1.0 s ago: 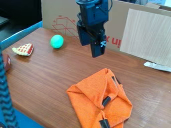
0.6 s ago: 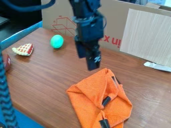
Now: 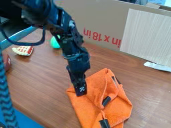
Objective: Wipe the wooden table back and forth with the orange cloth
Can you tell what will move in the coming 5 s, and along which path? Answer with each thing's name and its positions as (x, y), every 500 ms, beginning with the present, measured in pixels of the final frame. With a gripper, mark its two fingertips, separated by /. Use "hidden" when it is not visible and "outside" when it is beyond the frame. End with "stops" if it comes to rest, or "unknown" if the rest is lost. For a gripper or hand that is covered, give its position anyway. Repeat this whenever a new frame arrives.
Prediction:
orange cloth: (101, 102) (101, 102) (101, 102) (105, 95) (109, 86) (113, 77) (114, 76) (109, 97) (105, 113) (108, 107) (117, 88)
black robot gripper: (81, 95)/(75, 83) (89, 107)/(83, 93) (88, 117)/(83, 102) (94, 106)/(88, 92) (101, 94)/(93, 81) (107, 85)/(98, 74) (106, 84)/(98, 73) (96, 109)/(90, 95) (87, 127)/(83, 117) (94, 122)/(89, 106) (108, 95)/(100, 83)

